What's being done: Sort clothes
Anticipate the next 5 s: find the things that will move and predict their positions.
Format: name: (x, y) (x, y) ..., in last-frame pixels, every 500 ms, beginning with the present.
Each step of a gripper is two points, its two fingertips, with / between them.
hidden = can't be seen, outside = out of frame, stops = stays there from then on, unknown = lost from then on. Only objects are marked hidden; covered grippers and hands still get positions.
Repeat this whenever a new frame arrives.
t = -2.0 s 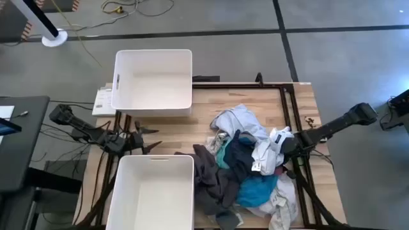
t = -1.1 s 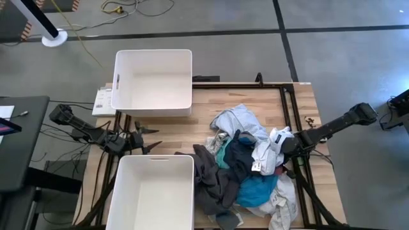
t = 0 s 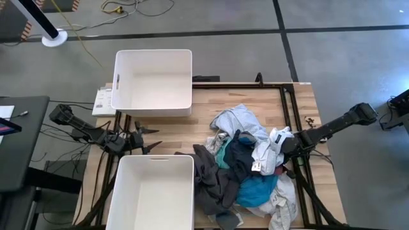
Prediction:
navy garment: (241, 157) (241, 157) (241, 157) (241, 157) (241, 157) (241, 157) (241, 157) (240, 156) (236, 154) (232, 151) (230, 150)
light blue shirt: (251, 132) (251, 132) (251, 132) (251, 132) (251, 132) (251, 132) (251, 132) (251, 132) (250, 130) (246, 125) (244, 123)
off-white garment: (279, 201) (279, 201) (279, 201) (279, 201) (279, 201) (279, 201) (279, 201) (279, 200) (279, 197) (278, 185) (278, 180)
bright blue garment: (256, 190) (256, 190) (256, 190) (256, 190) (256, 190) (256, 190) (256, 190) (256, 189) (254, 187) (250, 182) (249, 181)
maroon garment: (272, 169) (272, 169) (272, 169) (272, 169) (272, 169) (272, 169) (272, 169) (271, 168) (267, 165) (256, 157) (251, 156)
robot's right gripper: (267, 178)/(264, 175) (267, 178)/(264, 175) (267, 179)/(264, 175) (267, 178)/(264, 175) (267, 178)/(264, 175) (267, 179)/(264, 175) (267, 178)/(263, 175) (263, 176)/(260, 172) (259, 172)/(256, 168) (256, 164)/(253, 160) (254, 160)/(252, 158)

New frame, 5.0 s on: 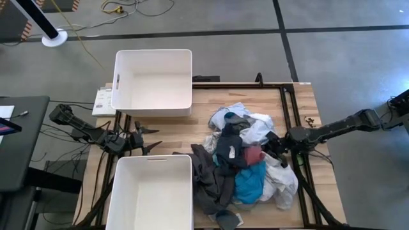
off-white garment: (278, 181) (276, 170) (277, 167) (279, 167) (280, 164) (282, 164) stops
bright blue garment: (249, 181) (249, 180) (251, 182) (254, 185) (256, 185) (258, 187) stops
maroon garment: (252, 156) (247, 155) (246, 158) (248, 162) (247, 162) (251, 163) stops
robot's right gripper: (255, 161)/(252, 158) (259, 147)/(255, 144) (251, 156)/(250, 154) (253, 153)/(251, 152) (257, 143)/(256, 140) (267, 142)/(267, 140) (257, 152)/(255, 149) (251, 172)/(249, 170) (258, 173)/(257, 172) (269, 161)/(264, 160) (260, 166)/(256, 164)

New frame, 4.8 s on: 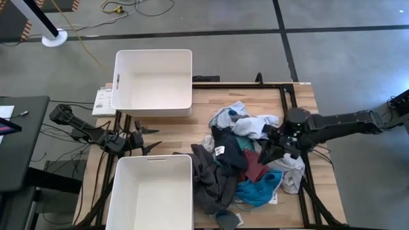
robot's left gripper: (160, 132)/(162, 142) (160, 132)/(162, 142) (160, 132)/(162, 142) (160, 132)/(162, 142) (160, 132)/(162, 141) (160, 131)/(163, 141) (145, 116)/(146, 126) (133, 108)/(132, 118) (137, 109)/(136, 121) (172, 124)/(173, 137) (209, 137)/(209, 151)

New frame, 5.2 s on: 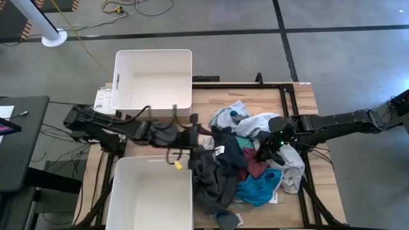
navy garment: (229, 151) (229, 151) (229, 152) (229, 151) (228, 145) (220, 132) (197, 123) (169, 119) (157, 80) (145, 69) (153, 86)
robot's left gripper: (219, 137)/(218, 151) (230, 139)/(228, 156) (234, 146)/(231, 161) (233, 152)/(233, 152) (228, 141)/(228, 141) (218, 116)/(218, 116) (192, 114)/(192, 114) (152, 93)/(152, 93) (147, 62)/(147, 62) (140, 49)/(140, 49) (144, 63)/(144, 63)

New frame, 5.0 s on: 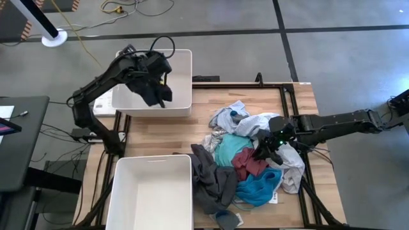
navy garment: (153, 86) (155, 91) (157, 96) (158, 96) (158, 96) (157, 100) (158, 105) (159, 112) (161, 119) (162, 124) (162, 127)
white plastic bin: (153, 82) (153, 82) (153, 82) (153, 82) (153, 82) (152, 87) (153, 93) (154, 100) (156, 107) (157, 113) (158, 114)
robot's left gripper: (144, 63)/(144, 63) (143, 78)/(144, 80) (143, 83)/(147, 88) (150, 102)/(152, 109) (149, 103)/(150, 110) (148, 113)/(148, 113) (149, 127)/(149, 127) (151, 139)/(151, 139) (151, 140)/(151, 142) stops

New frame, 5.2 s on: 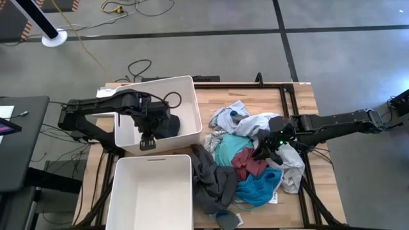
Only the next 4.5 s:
robot's left gripper: (153, 139)/(153, 141) (150, 138)/(150, 140) (159, 125)/(159, 127) (194, 134)/(190, 147) (211, 151)/(205, 164) (210, 163)/(204, 175) (206, 163)/(200, 176) (180, 143)/(177, 158) (165, 128)/(166, 141) (162, 131)/(162, 142)

